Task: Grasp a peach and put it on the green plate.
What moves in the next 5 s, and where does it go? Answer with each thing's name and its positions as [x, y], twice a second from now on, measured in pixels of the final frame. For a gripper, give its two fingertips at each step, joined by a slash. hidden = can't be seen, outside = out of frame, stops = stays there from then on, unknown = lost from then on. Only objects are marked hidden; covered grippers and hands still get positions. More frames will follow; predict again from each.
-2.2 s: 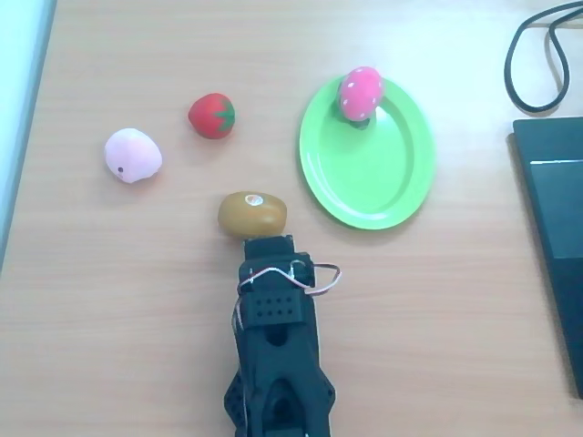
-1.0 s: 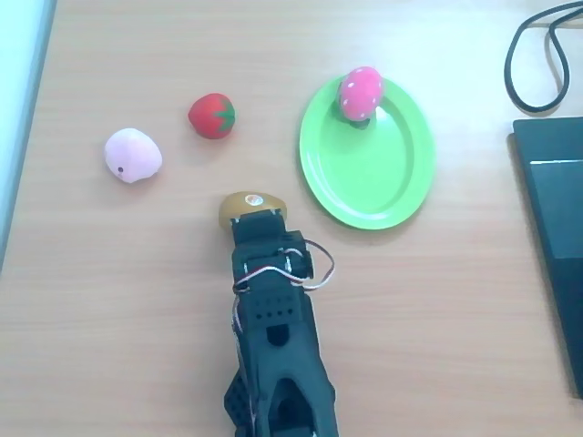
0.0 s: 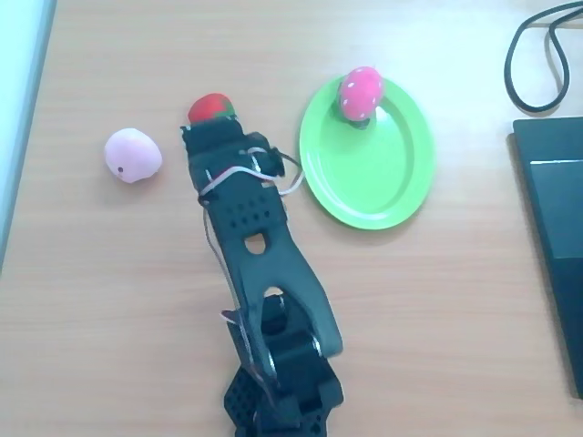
pale pink peach: [133, 156] [133, 156] [133, 156] [133, 156] [133, 156] [133, 156] [133, 156] [132, 157] [132, 156] [132, 151] [131, 120]
black robot gripper: [213, 162]/[225, 158] [183, 148]/[201, 141] [165, 140]/[195, 127] [139, 131]/[181, 112] [128, 135]/[176, 113] [120, 148]/[168, 125] [117, 157]/[163, 133] [114, 165]/[159, 141] [118, 165]/[153, 146] [117, 160]/[151, 141] [115, 128]/[151, 111]

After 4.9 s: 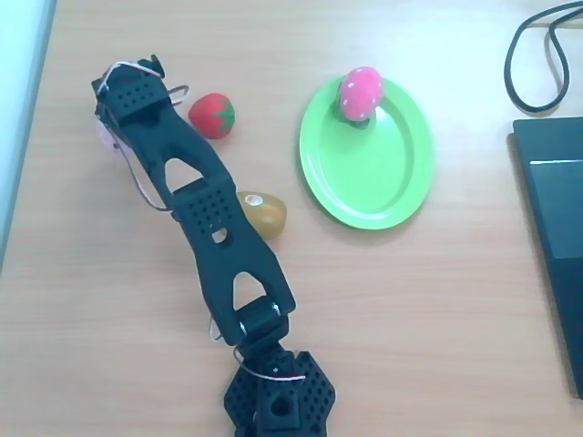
pale pink peach: [126, 130] [169, 95] [243, 97] [310, 121] [344, 152] [354, 168] [357, 170] [354, 170] [344, 166] stops
black robot gripper: [111, 139]/[146, 121] [152, 101]/[189, 90] [224, 99]/[264, 96] [291, 120]/[329, 124] [326, 148]/[363, 157] [336, 163]/[372, 174] [338, 165]/[374, 176] [332, 163]/[373, 176] [317, 151]/[363, 164] [299, 140]/[343, 148] [256, 130]/[294, 129]

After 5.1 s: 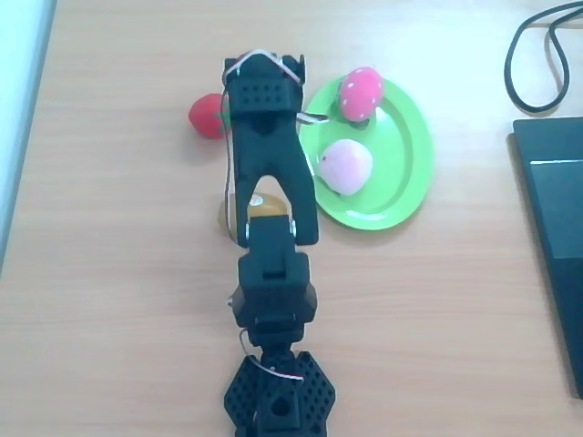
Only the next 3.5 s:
black robot gripper: [248, 127]/[284, 126] [238, 166]/[257, 163] [237, 217]/[249, 213] [244, 232]/[255, 229] [251, 247]/[262, 244] [256, 256]/[267, 254] [261, 260]/[271, 259] [261, 260]/[271, 259]

